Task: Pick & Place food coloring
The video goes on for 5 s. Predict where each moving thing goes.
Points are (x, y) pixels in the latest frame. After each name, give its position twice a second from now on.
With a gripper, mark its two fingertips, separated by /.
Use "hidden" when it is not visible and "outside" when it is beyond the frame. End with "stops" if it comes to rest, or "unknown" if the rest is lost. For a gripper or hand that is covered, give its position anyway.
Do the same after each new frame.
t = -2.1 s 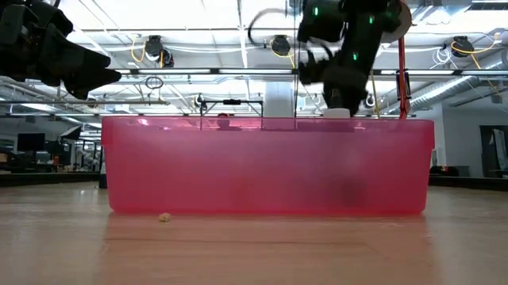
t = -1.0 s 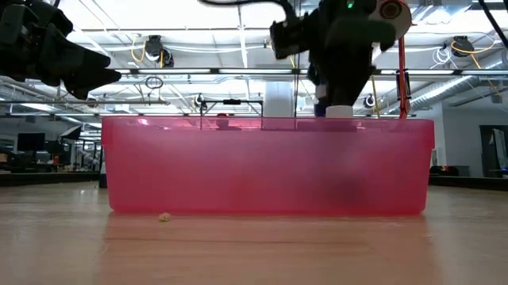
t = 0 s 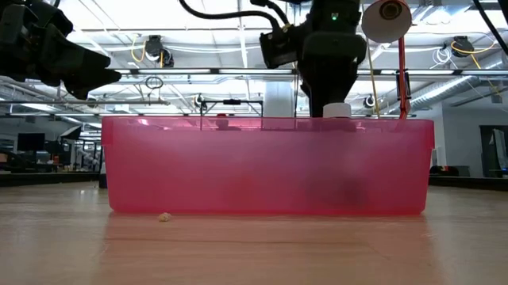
green-capped food coloring bottle: hidden hidden hidden hidden hidden hidden hidden (336, 23) (349, 65) (351, 111) (350, 141)
robot's right gripper: (320, 131)/(317, 130) (319, 68)/(320, 73) (336, 89)/(344, 89) (342, 126)/(351, 126) (342, 156)/(351, 155) (333, 149)/(337, 149) (323, 59)/(323, 65) (343, 11)/(342, 17) (352, 72)/(349, 76) (350, 112)/(346, 116) (352, 144)/(349, 144)

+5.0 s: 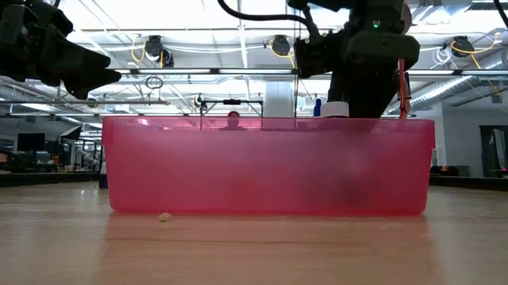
robot's right gripper: (352, 144)/(349, 144) (358, 139)/(356, 143) (357, 76)/(362, 85) (392, 84)/(402, 83) (387, 98)/(399, 96) (397, 142)/(407, 140) (395, 157)/(407, 156) (394, 153)/(399, 154) (351, 43)/(350, 56) outside (376, 14)/(360, 29)

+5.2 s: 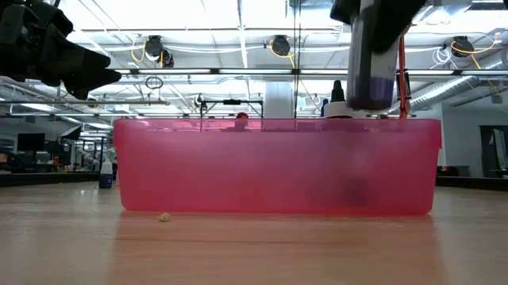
purple-capped food coloring bottle: (374, 46) (398, 103) (406, 138) stops
robot's right gripper: (376, 49)/(362, 60) (403, 112)/(386, 118) (414, 143)/(396, 148) (424, 104)/(397, 125) outside outside outside outside outside (413, 10)/(395, 28) (408, 42)/(390, 58)

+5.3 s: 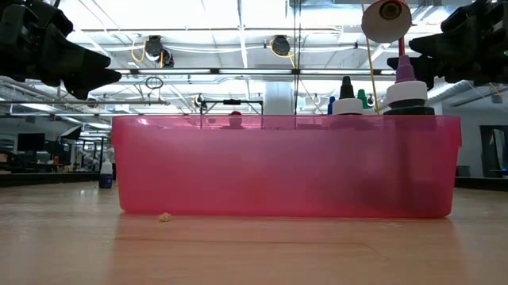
robot's left gripper: (124, 75)/(113, 61) (125, 46)/(113, 26) (122, 30)/(110, 5) (121, 75)/(122, 55) (112, 100)/(122, 90) (99, 157)/(112, 159) (105, 174)/(119, 178) (106, 175)/(120, 178) (100, 174)/(114, 179) (104, 175)/(110, 177) (137, 144)/(139, 144)

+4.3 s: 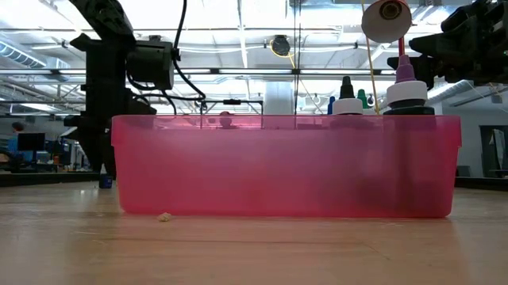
small dark blue dropper bottle: (106, 174) hidden (180, 76) (198, 105) hidden hidden hidden hidden hidden hidden hidden
robot's left gripper: (101, 175)/(113, 178) (113, 169)/(116, 169) (170, 91)/(172, 89) (197, 108)/(197, 107) (186, 135)/(186, 134) (179, 175)/(179, 175) (192, 158)/(192, 155) (189, 106)/(191, 104) (157, 153)/(160, 154) (155, 171)/(157, 172) (152, 181)/(155, 182)

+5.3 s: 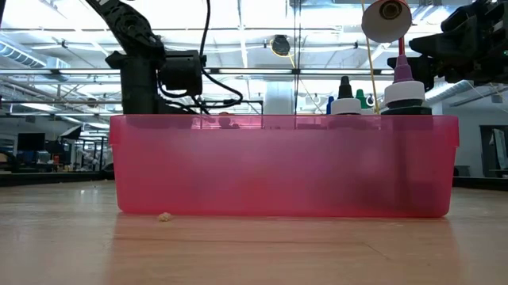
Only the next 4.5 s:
small red dropper bottle: hidden hidden hidden (185, 98) (195, 122) hidden hidden hidden hidden hidden
robot's left gripper: (150, 185)/(153, 186) (150, 186)/(153, 186) (155, 174)/(155, 174) (200, 89)/(199, 85) (193, 155)/(190, 153) (186, 197)/(184, 199) (188, 134)/(184, 126) (148, 98)/(153, 96) (127, 145)/(136, 146) (120, 161)/(130, 163)

